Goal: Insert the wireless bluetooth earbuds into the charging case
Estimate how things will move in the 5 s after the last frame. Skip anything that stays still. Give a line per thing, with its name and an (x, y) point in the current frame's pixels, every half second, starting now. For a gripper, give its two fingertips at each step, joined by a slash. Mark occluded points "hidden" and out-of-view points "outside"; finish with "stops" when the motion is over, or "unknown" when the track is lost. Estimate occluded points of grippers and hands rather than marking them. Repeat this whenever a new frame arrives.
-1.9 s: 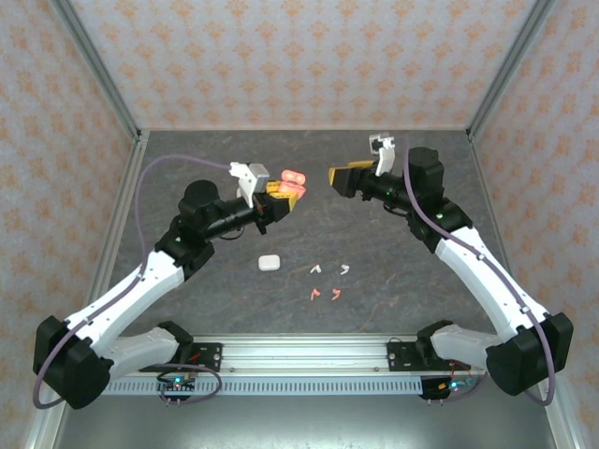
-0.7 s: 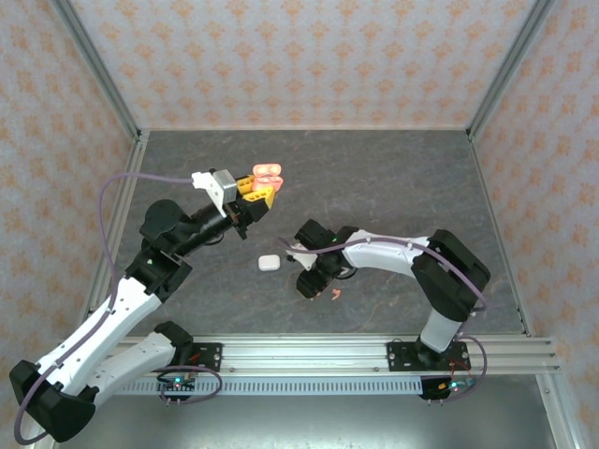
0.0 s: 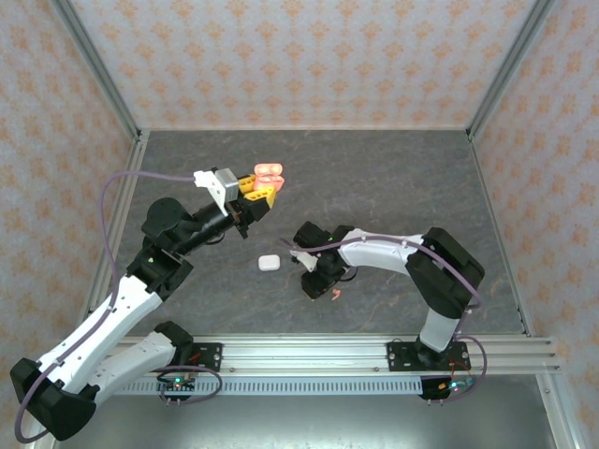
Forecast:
pink charging case: (269, 180) (269, 180) (270, 180) (279, 184) (284, 187) (285, 188) (285, 189) (284, 187) (275, 181) (272, 180) (270, 180)
pink earbud: (314, 294) (318, 296) hidden (304, 187) (294, 185) (286, 185) (282, 186) (280, 186) (271, 180) (268, 179) (266, 178)
robot's left gripper: (269, 181)/(274, 187) (269, 181)/(274, 187) (271, 182)/(275, 187) (281, 186)/(285, 191) (286, 190)/(290, 195) (288, 190)/(292, 195) (289, 191)/(292, 196) (288, 188)/(292, 194) (276, 182)/(281, 187) (269, 180)/(274, 185) (269, 181)/(274, 186)
robot's right gripper: (312, 293)/(319, 286) (315, 293)/(318, 289) (311, 255)/(315, 252) (313, 199)/(318, 195) (293, 181)/(298, 175) (286, 179)/(290, 174) (283, 186)/(287, 179) (282, 180)/(296, 160) (299, 179)/(319, 163) (318, 228)/(338, 221) (332, 281)/(350, 277)

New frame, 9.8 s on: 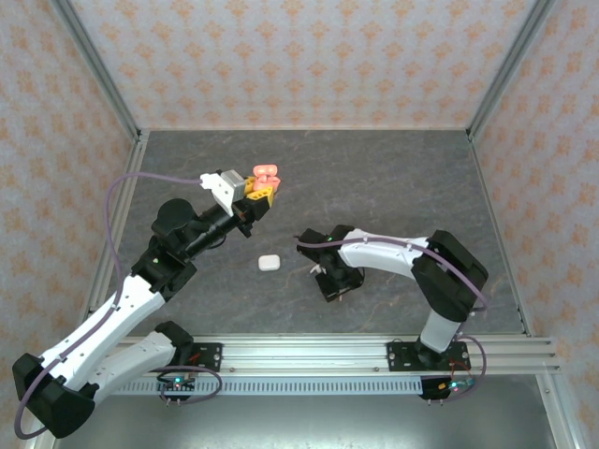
pink charging case: (266, 181) (263, 181) (263, 181) (266, 180) (269, 179) (274, 179) stops
pink earbud: (262, 179) (260, 179) (258, 181) (262, 179) (265, 177) (271, 176) stops
pink earbud: (340, 296) (341, 296) (339, 297) hidden hidden hidden hidden hidden (280, 176) stops
robot's left gripper: (266, 182)/(271, 187) (263, 183)/(269, 187) (263, 184)/(268, 188) (263, 184)/(268, 188) (270, 180)/(274, 185) (276, 179)/(281, 184) (276, 179)/(281, 184) (277, 180)/(281, 184) (276, 179)/(281, 184) (278, 179)/(283, 184) (282, 180)/(286, 184)
robot's right gripper: (334, 296)/(347, 289) (332, 294)/(344, 287) (333, 292)/(339, 289) (328, 278)/(334, 275) (314, 198)/(320, 195) (295, 160)/(301, 156) (282, 167)/(288, 163) (281, 173)/(289, 168) (278, 170)/(289, 164) (293, 166)/(316, 155) (278, 171)/(290, 164)

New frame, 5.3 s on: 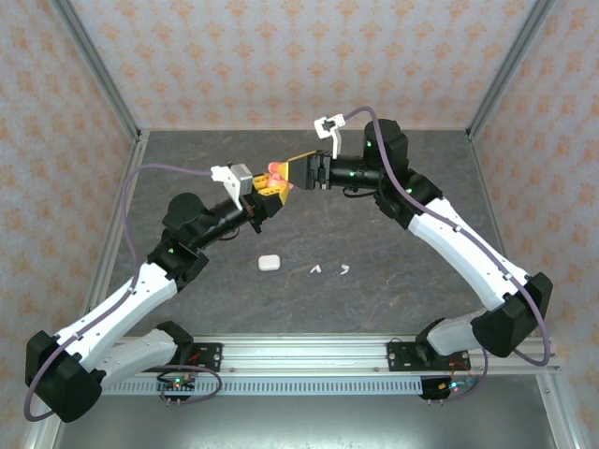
pink charging case: (279, 179) (281, 182) (277, 176) (272, 191) (266, 212) (270, 218) stops
robot's left gripper: (282, 180)/(287, 185) (283, 181)/(288, 186) (278, 176)/(283, 180) (263, 196)/(268, 196) (267, 218)/(271, 217) (262, 219)/(275, 216) (239, 196)/(259, 192) (179, 194)/(205, 181) (170, 200)/(195, 185) (171, 201)/(196, 186) (178, 197)/(203, 184)
robot's right gripper: (278, 170)/(288, 165) (287, 169)/(294, 162) (310, 163)/(332, 159) (333, 176)/(358, 180) (330, 175)/(359, 181) (328, 182)/(358, 187) (297, 231)/(327, 218) (268, 262)/(284, 242) (260, 272)/(272, 251) (270, 277)/(280, 260) (274, 271)/(279, 261)

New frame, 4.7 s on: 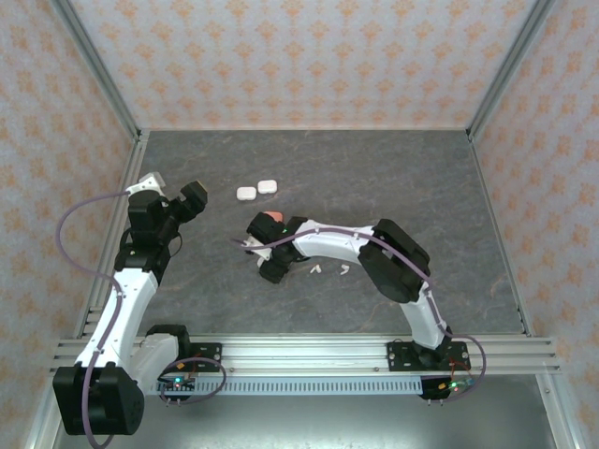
white charging case: (269, 263) hidden (292, 202) (293, 201) (294, 200) (296, 199) (301, 198) (305, 195) (301, 192) (290, 190) (283, 190)
robot's left gripper: (171, 202)/(196, 186) (187, 190)/(210, 180) (251, 178)/(266, 181) (281, 191)/(290, 199) (290, 201)/(294, 206) (294, 203)/(296, 205) (299, 197)/(302, 201) (305, 196)/(307, 201) (306, 198)/(308, 202) (289, 194)/(292, 199) (282, 194)/(286, 199)
robot's right gripper: (271, 275)/(279, 261) (276, 262)/(281, 253) (293, 214)/(301, 202) (297, 211)/(304, 198) (297, 210)/(304, 198) (299, 213)/(314, 189) (314, 208)/(336, 184) (315, 190)/(338, 172) (313, 178)/(338, 163) (332, 185)/(354, 178) (317, 256)/(331, 254)

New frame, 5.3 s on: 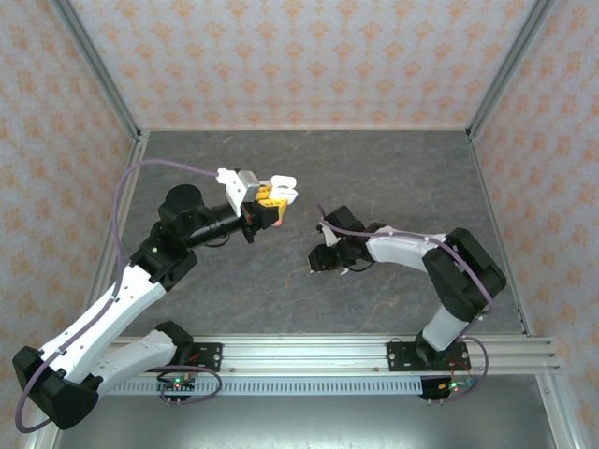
white charging case: (283, 191) (283, 192) (282, 191) (283, 192) (286, 192) (290, 191) (293, 190) stops
white earbud: (315, 269) (314, 271) (314, 269) (319, 250) (327, 216) (327, 191) (316, 186) (300, 185) (296, 188) stops
robot's left gripper: (282, 194)/(286, 199) (282, 195)/(285, 200) (281, 196)/(285, 201) (281, 196)/(285, 201) (285, 197)/(289, 201) (290, 194)/(293, 199) (293, 194)/(296, 199) stops
robot's right gripper: (313, 264)/(324, 263) (311, 268)/(318, 266) (314, 268)/(319, 267) (317, 250)/(321, 249) (334, 213)/(338, 212) (333, 182)/(337, 180) (320, 182)/(323, 179) (304, 182)/(307, 178) (298, 183)/(302, 179) (296, 185)/(300, 182) (292, 190)/(299, 182)

